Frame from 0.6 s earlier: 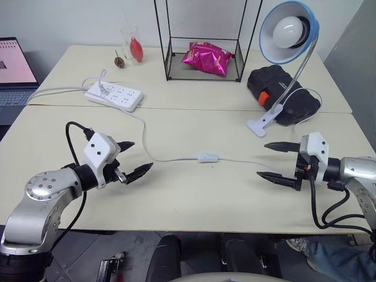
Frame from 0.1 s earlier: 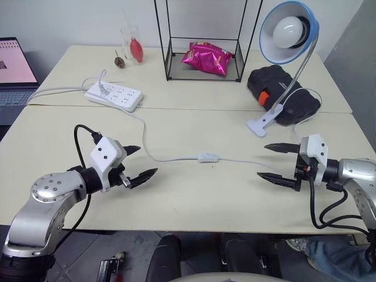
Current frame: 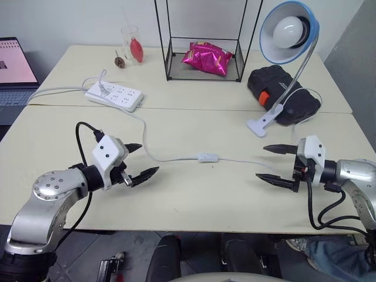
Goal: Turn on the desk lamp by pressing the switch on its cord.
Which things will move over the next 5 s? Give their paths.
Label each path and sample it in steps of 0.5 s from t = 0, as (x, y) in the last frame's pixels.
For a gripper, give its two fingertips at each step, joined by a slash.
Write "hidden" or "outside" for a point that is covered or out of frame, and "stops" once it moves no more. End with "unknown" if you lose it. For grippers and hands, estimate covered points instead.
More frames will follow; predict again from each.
white inline cord switch: (208, 158) (208, 158) (208, 158) (208, 158) (209, 157) (211, 151) (213, 145) (215, 141) (216, 137) stops
left gripper: (143, 145)/(159, 167) (164, 147)/(176, 167) (184, 148)/(193, 168) (201, 151)/(206, 167) (203, 153)/(207, 163) (206, 148)/(210, 157) (208, 143)/(213, 152) (209, 139)/(214, 148) (211, 136)/(216, 145) stops
right gripper: (263, 148)/(256, 174) (258, 149)/(249, 175) (254, 150)/(243, 175) (251, 151)/(239, 175) (247, 153)/(235, 176) (225, 160)/(219, 166) (214, 158)/(212, 152) (214, 149)/(211, 143) (214, 141)/(211, 133) stops

